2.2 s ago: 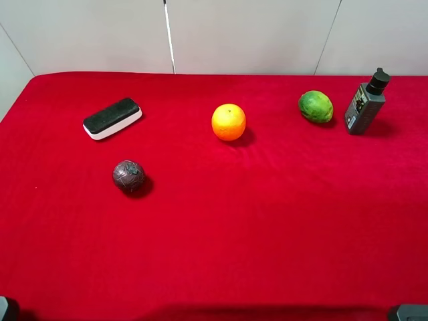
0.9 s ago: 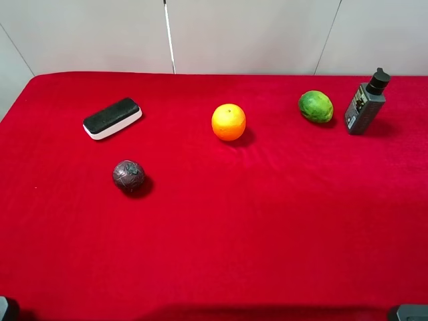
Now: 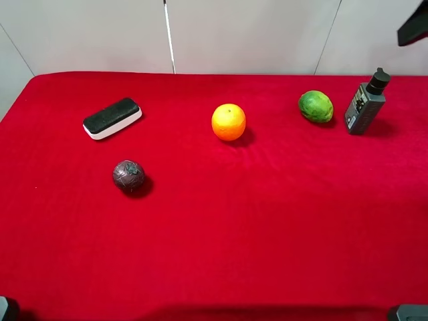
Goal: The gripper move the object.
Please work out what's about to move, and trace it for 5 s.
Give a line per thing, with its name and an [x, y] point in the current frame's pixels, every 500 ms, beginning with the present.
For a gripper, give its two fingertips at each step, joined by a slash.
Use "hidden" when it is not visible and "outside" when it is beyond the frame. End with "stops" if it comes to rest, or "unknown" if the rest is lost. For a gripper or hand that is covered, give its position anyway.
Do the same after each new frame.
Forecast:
green lime: [316, 106] [316, 106] [316, 106] [316, 106] [316, 106] [316, 106] [316, 106] [318, 107] [321, 102] [320, 86] [305, 68]
black robot gripper: [399, 41]/[427, 39] [371, 35]/[425, 31] [334, 46]/[383, 37] [315, 66]/[358, 57] [304, 85]/[343, 77] [301, 100]/[338, 91] [299, 114]/[333, 104] [302, 116]/[332, 105] [304, 112]/[331, 101] [303, 96]/[331, 86] [287, 79]/[317, 68]

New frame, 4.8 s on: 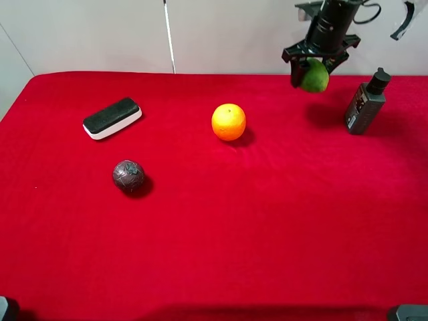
green lime: [312, 75] [289, 54] [247, 60] [209, 63] [183, 71] [162, 84] [151, 94] [154, 102] [158, 110] [160, 115] [155, 114]
black robot gripper: [295, 86]/[324, 76] [269, 66]/[301, 54] [227, 72]/[260, 61] [189, 74]/[224, 64] [164, 80]/[198, 72] [143, 89]/[177, 85] [133, 98]/[165, 96] [136, 106]/[168, 103] [140, 113]/[170, 110] [142, 118]/[172, 115] [137, 117]/[177, 113]

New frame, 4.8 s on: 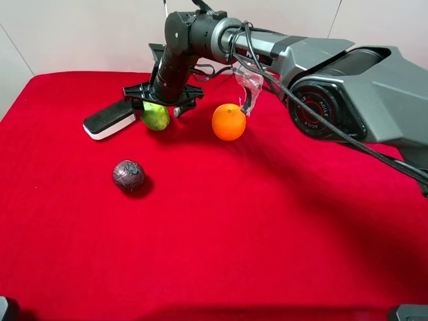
black robot gripper: [138, 119]/[177, 114] [136, 113]/[177, 109] [138, 93]/[183, 87] [149, 79]/[194, 68] [166, 70]/[214, 53] [215, 83]/[264, 56] [294, 102]/[354, 67] outside outside outside outside

